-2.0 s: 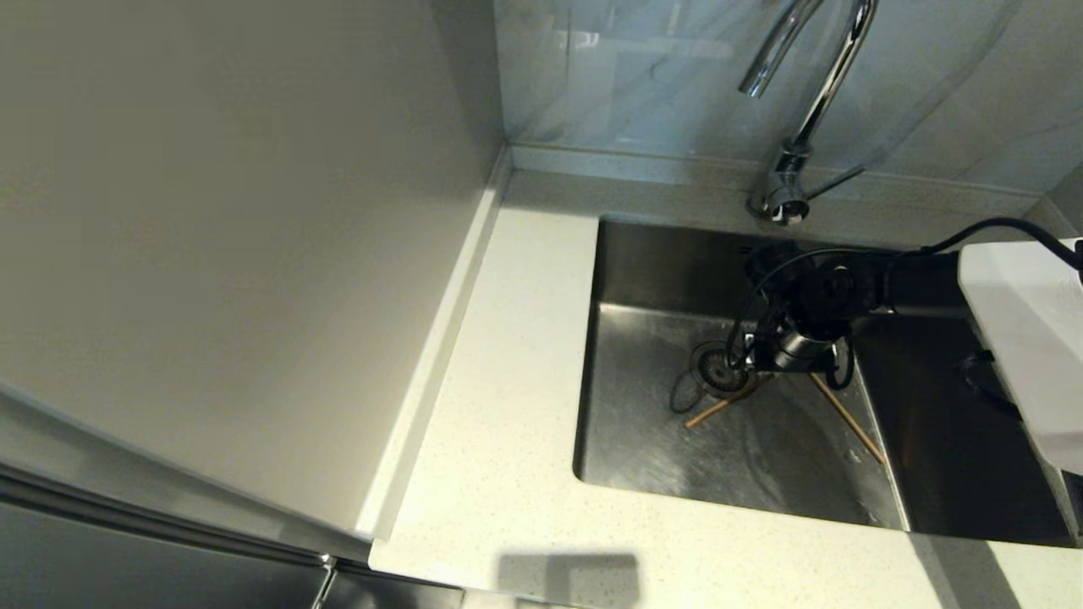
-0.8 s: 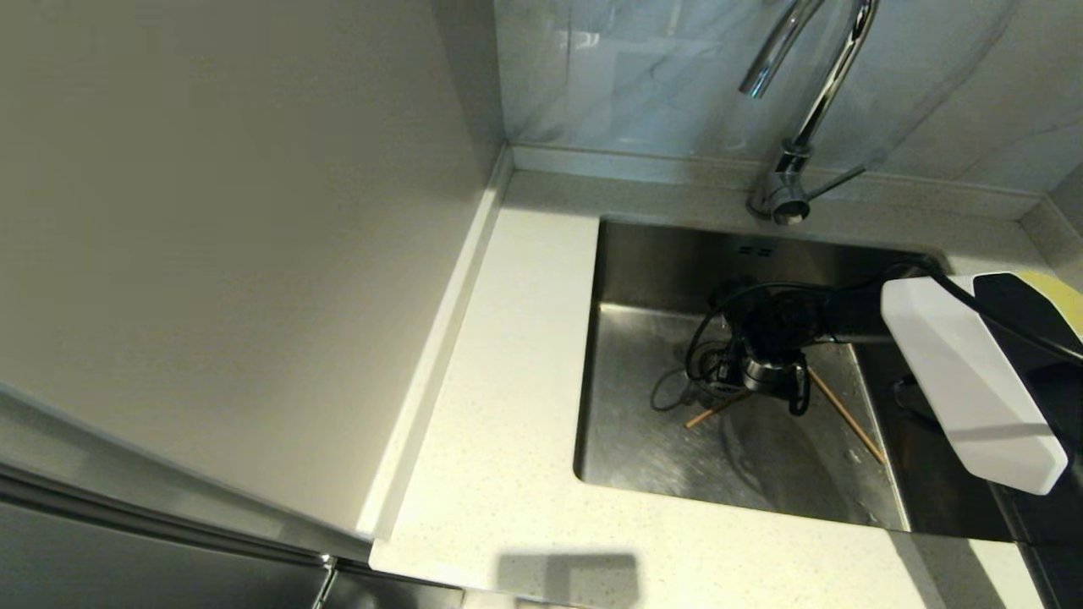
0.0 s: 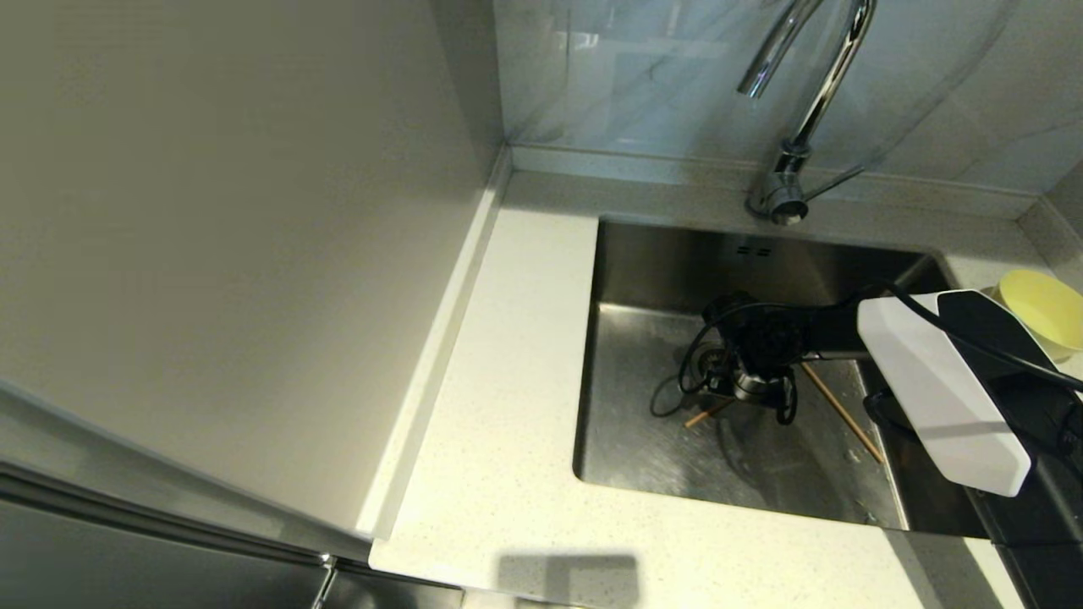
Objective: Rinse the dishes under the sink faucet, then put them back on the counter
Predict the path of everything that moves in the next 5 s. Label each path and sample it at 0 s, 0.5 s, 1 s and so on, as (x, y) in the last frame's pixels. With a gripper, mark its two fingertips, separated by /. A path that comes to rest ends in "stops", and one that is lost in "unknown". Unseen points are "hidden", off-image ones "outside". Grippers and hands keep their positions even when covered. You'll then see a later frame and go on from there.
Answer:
wooden chopstick: (746, 389) (747, 390) (756, 398) (776, 384) (800, 365) (830, 351) (847, 343) (864, 335) (885, 332) (931, 314) (977, 297)
robot's right gripper: (715, 396)/(774, 408) (736, 401)/(768, 407) (763, 403)/(765, 403) (780, 388)/(781, 389) (800, 376)/(802, 376) (830, 374)/(832, 375) (847, 359)/(848, 360) (866, 339)/(868, 340) (888, 332)/(890, 332) (919, 318)/(921, 318) (966, 292)/(968, 292)

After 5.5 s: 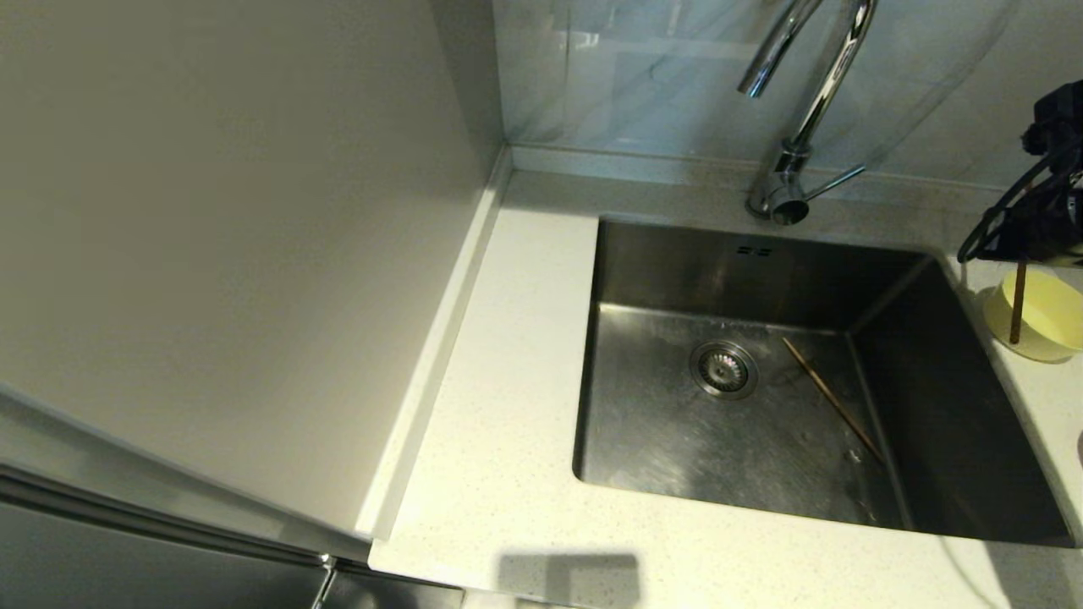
wooden chopstick: (1020, 281) (1039, 282) (1053, 286) (1057, 289) (1063, 292) (1071, 295) (1073, 296) (1064, 290) stops
robot's right gripper: (1023, 260)/(1026, 260) (1044, 261)/(1047, 261) (1054, 270)/(1057, 270) (1061, 275)/(1064, 275) (1057, 280)/(1060, 280) (1050, 284)/(1062, 285) (1021, 282)/outside (1014, 277)/outside (1013, 242)/outside (940, 244)/(1038, 236) (881, 309)/(947, 283)

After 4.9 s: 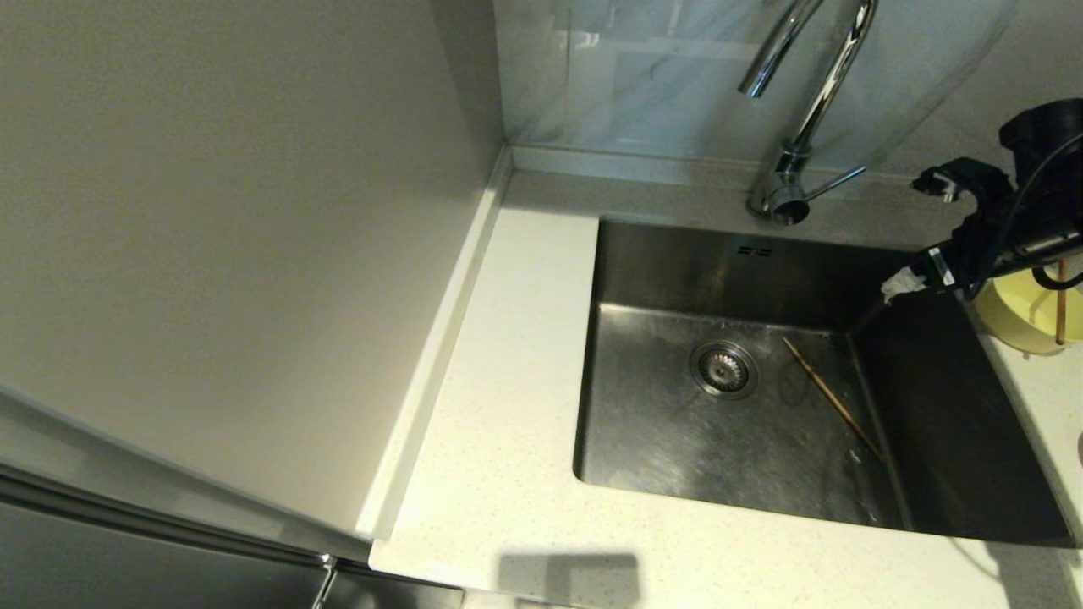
robot's right gripper: (890, 292)/(963, 267) (863, 341)/(920, 315) (847, 369)/(896, 338) (817, 372)/(864, 341) (806, 382)/(851, 352) (799, 388)/(843, 360) (800, 385)/(842, 358) (818, 378)/(828, 372) (825, 372)/(826, 372) (816, 370)/(842, 353) (806, 385)/(843, 361)

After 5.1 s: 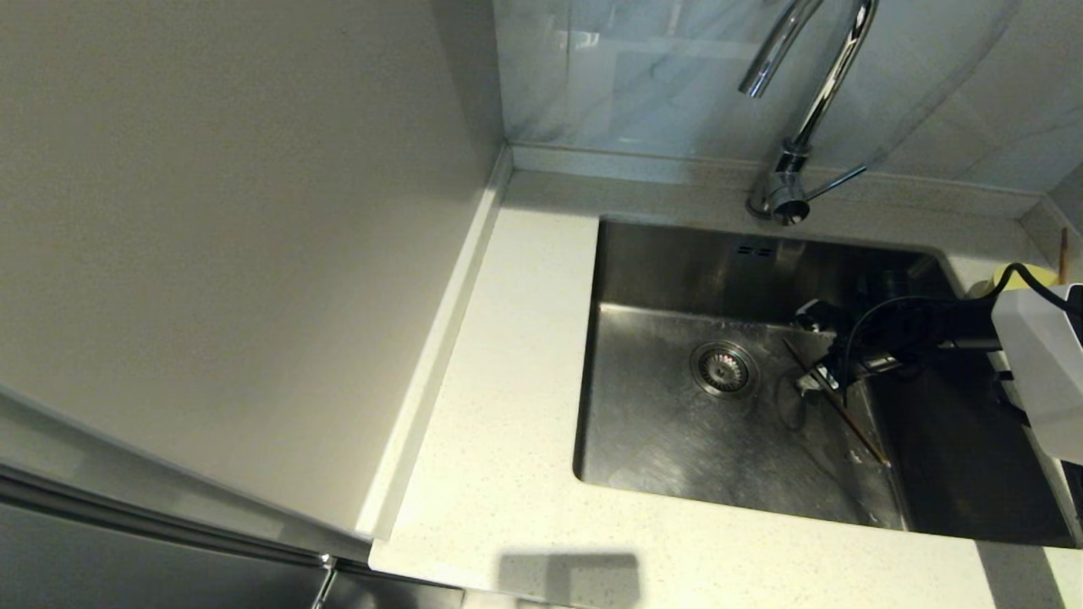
robot's right gripper: (805, 387)/(842, 362) (799, 391)/(837, 364) (817, 379)/(824, 374) (825, 369)/(826, 368) (824, 366)/(832, 361) (814, 375)/(845, 354) (813, 391)/(850, 365) (810, 396)/(849, 369) (809, 398)/(848, 369) (817, 393)/(841, 375) (828, 383)/(829, 383)

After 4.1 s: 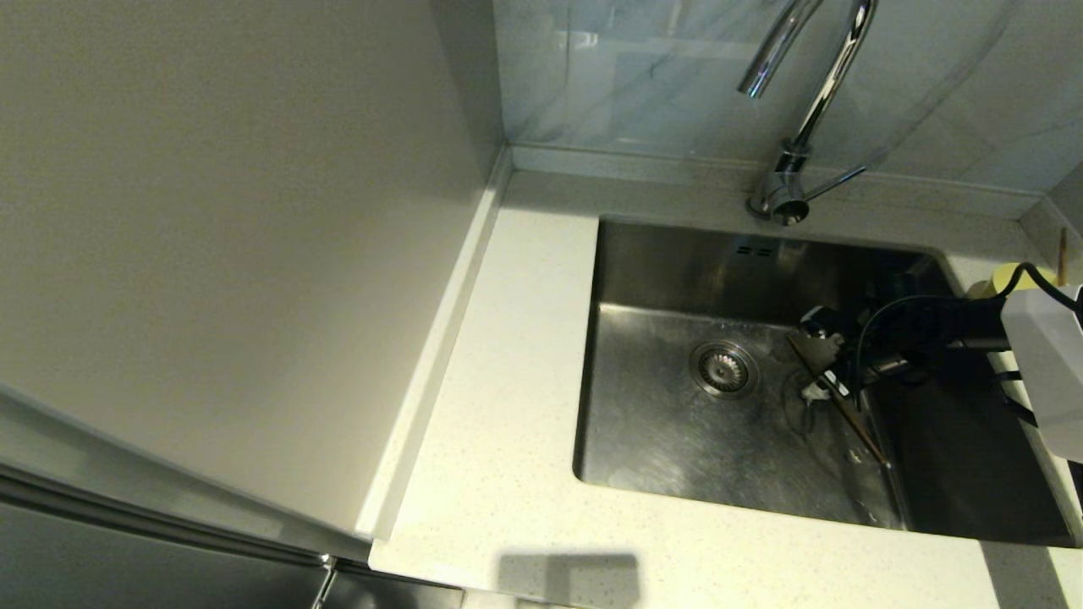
robot's right gripper: (808, 398)/(848, 369) (819, 391)/(838, 377) (829, 383)/(830, 382) (840, 372)/(841, 372) (838, 365)/(848, 358) (824, 376)/(856, 354) (814, 389)/(850, 362) (808, 397)/(847, 369) (806, 399)/(844, 372) (804, 404)/(842, 376) (811, 399)/(833, 383)

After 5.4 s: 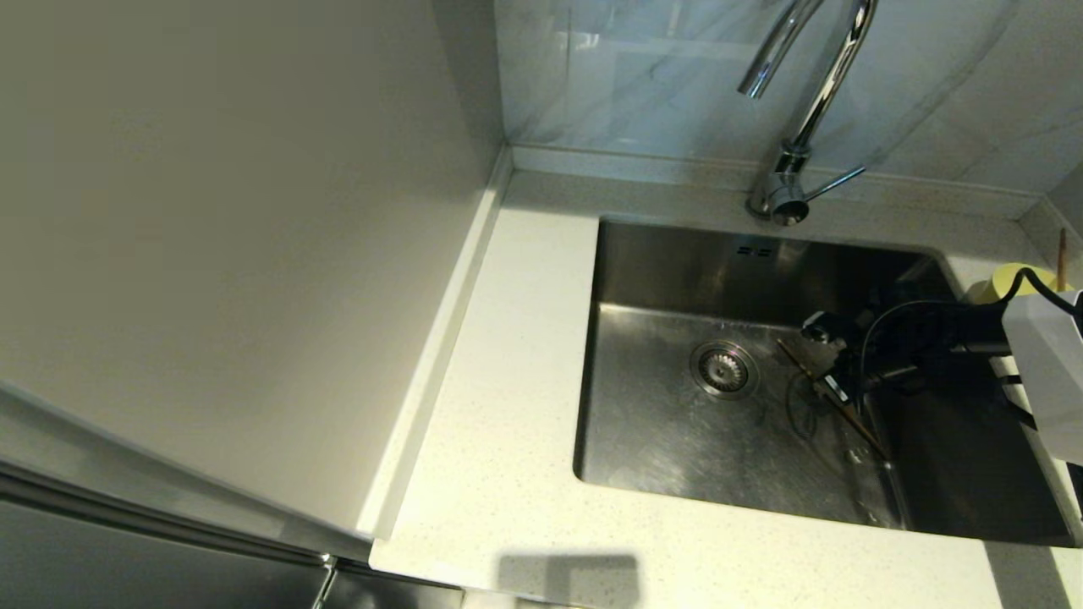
wooden chopstick: (834, 399) (847, 389) (860, 379) (878, 368) (897, 357) (927, 344) (965, 325) (1001, 297) (1020, 277) (1027, 266) (1034, 267)
robot's right gripper: (822, 391)/(823, 390) (831, 385)/(833, 384) (845, 373)/(847, 372) (860, 361)/(862, 360) (876, 349)/(878, 347) (900, 332)/(902, 330) (940, 318)/(943, 316) (983, 283)/(986, 281) (1006, 262)/(1010, 261) (1014, 249)/(1019, 249) (1033, 252)/(1038, 251)

